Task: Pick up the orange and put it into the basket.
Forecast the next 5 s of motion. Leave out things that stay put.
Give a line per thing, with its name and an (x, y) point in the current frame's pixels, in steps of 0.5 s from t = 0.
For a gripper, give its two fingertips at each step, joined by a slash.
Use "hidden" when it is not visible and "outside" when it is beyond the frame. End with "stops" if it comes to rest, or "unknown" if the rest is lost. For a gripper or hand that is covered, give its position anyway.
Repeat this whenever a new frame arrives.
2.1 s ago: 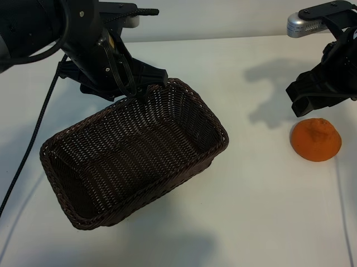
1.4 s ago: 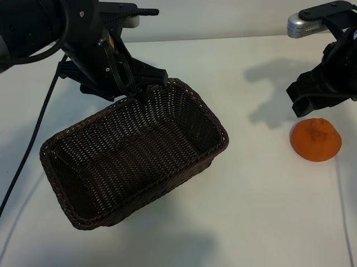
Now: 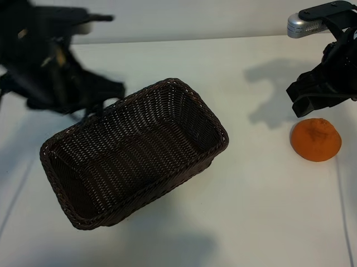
dark brown wicker basket: (134, 154) (134, 154) (134, 154) (134, 154) (140, 152) (147, 149) (152, 148) (153, 145) (149, 136) (150, 123) (170, 114)
robot's left gripper: (70, 106)/(103, 108) (22, 165)/(57, 160) (33, 182)/(64, 172) (56, 189)/(85, 180) (67, 195)/(93, 186) (78, 189)/(91, 184) (81, 172)/(89, 169) (79, 165)/(86, 162) (75, 155)/(83, 152) (66, 134)/(73, 131) (97, 118)/(103, 117)

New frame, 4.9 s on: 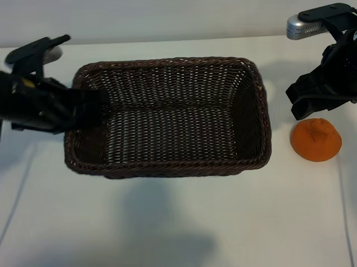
dark brown wicker basket: (168, 117) (176, 105) (190, 97) (191, 102) (192, 108) (194, 113) stops
robot's left gripper: (92, 121)/(99, 119) (106, 103)/(112, 102) (125, 98)/(131, 96) (132, 104)/(138, 103) (131, 114)/(137, 113) (132, 114)/(138, 113) (116, 104)/(143, 96) (81, 96)/(111, 93) (7, 81)/(42, 81) outside outside

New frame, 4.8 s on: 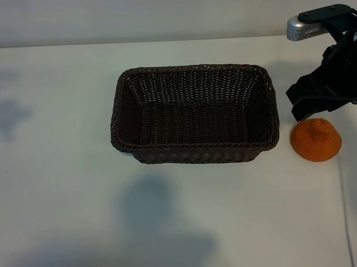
robot's right gripper: (299, 115)/(325, 107) (299, 115)/(325, 107) (299, 115)/(325, 107) (299, 116)/(325, 108) (299, 116)/(325, 108) (299, 115)/(325, 107) (303, 102)/(331, 94) (313, 100)/(342, 94) (302, 121)/(329, 116) (312, 132)/(338, 128) (308, 139)/(330, 136)

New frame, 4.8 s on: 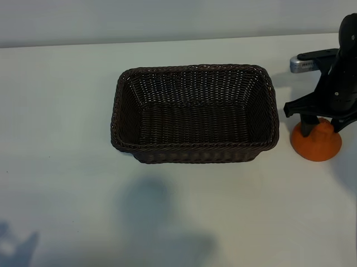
orange: (316, 140) (318, 125) (321, 111) (334, 81) (327, 84) (278, 95) (232, 101) (222, 122) (219, 125) stops
robot's right gripper: (307, 134)/(333, 130) (317, 137)/(321, 136) (322, 117)/(326, 117) (340, 71)/(344, 70) (332, 76)/(336, 76) (281, 84)/(285, 83) (231, 88)/(235, 87) (221, 118)/(224, 116) (218, 119)/(221, 118) (208, 118)/(228, 110) (218, 82)/(240, 71)

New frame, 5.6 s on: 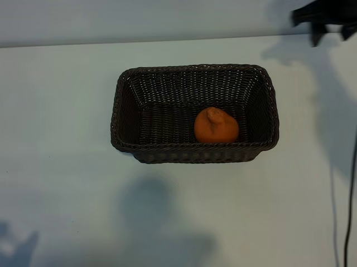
robot's right gripper: (319, 41)/(346, 36) outside outside outside outside outside outside outside outside outside outside

